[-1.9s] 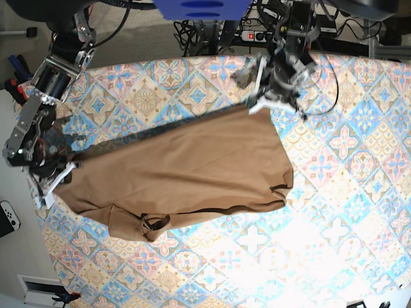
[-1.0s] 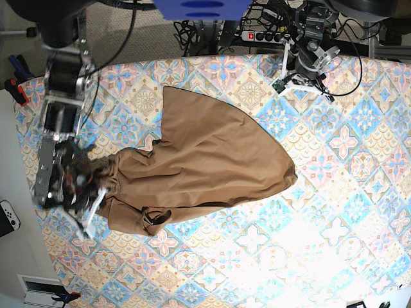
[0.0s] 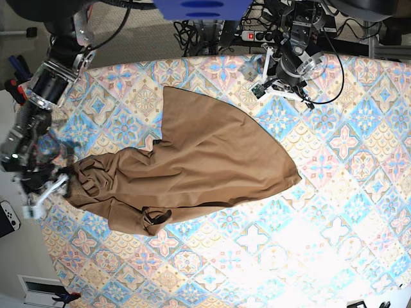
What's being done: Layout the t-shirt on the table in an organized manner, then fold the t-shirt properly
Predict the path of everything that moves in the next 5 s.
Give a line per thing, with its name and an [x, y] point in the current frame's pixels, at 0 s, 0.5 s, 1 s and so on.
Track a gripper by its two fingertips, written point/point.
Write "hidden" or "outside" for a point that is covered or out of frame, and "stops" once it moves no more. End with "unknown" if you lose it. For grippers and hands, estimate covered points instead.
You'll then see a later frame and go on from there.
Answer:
brown t-shirt: [191, 166] [191, 166] [191, 166] [191, 166] [190, 166] [189, 166] [184, 166] [180, 164] stops
robot's left gripper: [274, 95]/[273, 95] [274, 95]/[273, 95] [274, 99]/[274, 99] [271, 99]/[271, 98] [271, 105]/[271, 104] [259, 114]/[258, 113] [226, 132]/[226, 131] [225, 130]/[224, 129] [225, 129]/[225, 128] [229, 125]/[229, 124] [229, 125]/[229, 125]
robot's right gripper: [70, 185]/[50, 183] [85, 169]/[67, 165] [87, 168]/[70, 164] [89, 159]/[79, 157] [80, 157]/[80, 157] [68, 156]/[68, 156] [59, 126]/[59, 126] [64, 99]/[64, 99] [77, 102]/[61, 97] [83, 110]/[69, 105] [68, 115]/[57, 108]

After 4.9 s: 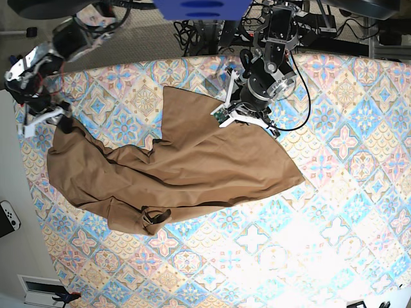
brown t-shirt: [180, 164] [180, 164] [180, 164] [180, 164] [180, 164] [180, 164] [180, 164] [174, 169] [171, 175] [177, 180] [177, 180]
robot's left gripper: [229, 125]/[229, 125] [229, 125]/[229, 125] [229, 125]/[229, 124] [219, 118]/[216, 114] [187, 118]/[183, 102] [169, 107]/[166, 90] [167, 110]/[164, 97] [187, 112]/[187, 111] [236, 180]/[235, 180] [275, 265]/[275, 264] [233, 201]/[223, 183]
robot's right gripper: [72, 116]/[61, 109] [68, 116]/[57, 109] [73, 128]/[63, 121] [82, 131]/[82, 130] [83, 130]/[82, 130] [82, 130]/[82, 130] [82, 131]/[82, 130] [80, 126]/[79, 125] [68, 150]/[67, 150] [42, 207]/[41, 207] [52, 210]/[51, 210]

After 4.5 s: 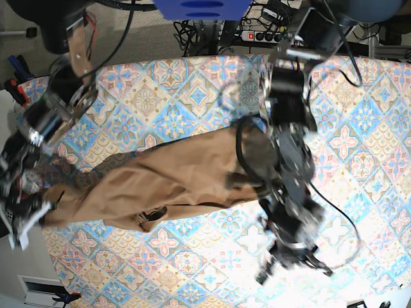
brown t-shirt: [177, 180] [177, 180] [177, 180] [177, 180] [177, 180] [178, 183] [186, 199] [195, 225] [188, 251] [179, 230] [175, 186]
robot's left gripper: [275, 265]/[275, 264] [233, 201]/[223, 183] [226, 203]/[205, 190] [224, 207]/[212, 203] [222, 195]/[212, 192] [216, 198]/[215, 198] [234, 231]/[234, 231] [257, 300]/[256, 300] outside [304, 271]/[303, 271] [290, 158]/[290, 157]
robot's right gripper: [42, 207]/[41, 207] [52, 210]/[51, 210] [60, 171]/[59, 171] [58, 177]/[57, 177] [58, 175]/[57, 175] [58, 175]/[57, 175] [58, 176]/[57, 176] [59, 222]/[59, 222] [50, 257]/[49, 257] [52, 185]/[51, 185] [63, 126]/[62, 126]

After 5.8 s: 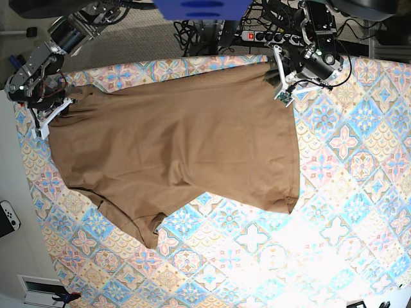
brown t-shirt: [173, 144] [172, 150] [173, 152] [175, 155] [177, 157] [181, 160] [186, 164] stops
robot's left gripper: [284, 79]/[284, 79] [285, 106]/[285, 106] [287, 128]/[286, 127] [291, 126]/[291, 126] [294, 125]/[294, 125] [302, 125]/[301, 124] [311, 131]/[311, 131] [313, 140]/[313, 139] [309, 141]/[308, 141] [311, 139]/[303, 136] [320, 151]/[302, 145]
robot's right gripper: [66, 99]/[65, 98] [66, 98]/[65, 98] [69, 100]/[68, 100] [68, 114]/[67, 114] [58, 129]/[57, 129] [72, 146]/[71, 146] [84, 147]/[83, 147] [88, 142]/[87, 142] [91, 139]/[91, 139] [97, 140]/[90, 140] [86, 162]/[66, 164]

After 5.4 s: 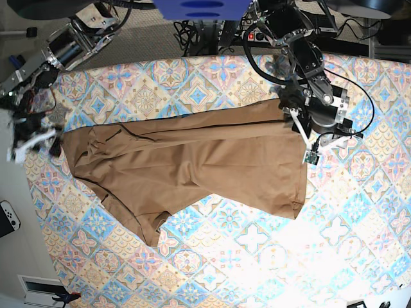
brown t-shirt: [187, 164] [187, 164] [188, 163] [189, 163] [188, 163] [188, 161] [190, 146] [191, 131] [192, 124] [198, 118] [198, 121]
robot's left gripper: [324, 147]/[305, 141] [323, 141]/[304, 134] [323, 118]/[304, 117] [317, 111]/[296, 113] [293, 129]/[277, 129] [289, 123]/[288, 123] [305, 93]/[304, 93] [305, 86]/[304, 86] [309, 87]/[293, 84] [325, 77]/[307, 73] [339, 91]/[320, 87]
robot's right gripper: [59, 147]/[43, 141] [90, 138]/[82, 130] [91, 136]/[81, 128] [96, 138]/[85, 132] [96, 138]/[85, 132] [90, 128]/[89, 128] [67, 94]/[66, 93] [73, 95]/[73, 94] [83, 101]/[71, 97] [72, 104]/[57, 101] [70, 104]/[55, 101]

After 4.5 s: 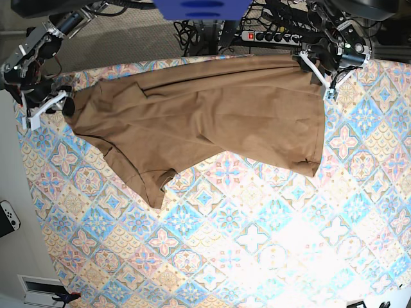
brown t-shirt: [198, 118] [198, 121] [203, 120] [205, 120] [205, 120] [205, 120] [205, 120] [205, 120] [205, 120] [197, 125] [188, 130]
robot's left gripper: [325, 77]/[307, 73] [339, 91]/[320, 87] [349, 92]/[330, 87] [344, 97]/[319, 91] [334, 132]/[313, 130] [337, 127]/[317, 125] [337, 123]/[318, 121] [337, 120]/[317, 117] [342, 150]/[323, 149] [296, 155]/[280, 154] [301, 149]/[286, 148]
robot's right gripper: [72, 104]/[57, 101] [70, 104]/[55, 101] [60, 116]/[43, 114] [60, 116]/[44, 114] [78, 132]/[60, 134] [118, 166]/[103, 174] [139, 161]/[125, 168] [148, 164]/[135, 170] [141, 164]/[140, 165] [127, 167]/[126, 168] [100, 177]/[99, 177]

